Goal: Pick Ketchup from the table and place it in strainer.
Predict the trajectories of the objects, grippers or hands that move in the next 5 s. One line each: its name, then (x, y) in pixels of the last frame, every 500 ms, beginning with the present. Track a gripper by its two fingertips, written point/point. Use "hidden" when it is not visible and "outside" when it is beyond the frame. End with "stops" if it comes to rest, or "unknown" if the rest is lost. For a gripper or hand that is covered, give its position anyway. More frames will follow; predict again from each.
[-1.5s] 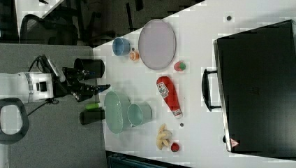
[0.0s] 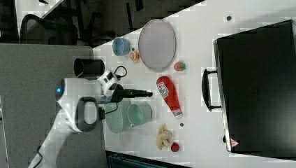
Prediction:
red ketchup bottle: (169, 96) (168, 96) (168, 97) (152, 96) (131, 94) (110, 92) (99, 108) (103, 113) (111, 112) (118, 112) (118, 112)
black robot gripper: (152, 94)/(147, 94) (164, 95)/(157, 95) (175, 97)/(168, 96) (163, 96)/(156, 96) (142, 95)/(136, 95) (122, 94)/(116, 94) (109, 110)/(105, 110) (110, 116)/(105, 117) (113, 117)/(108, 118) (115, 118)/(110, 118) (111, 107)/(102, 99)

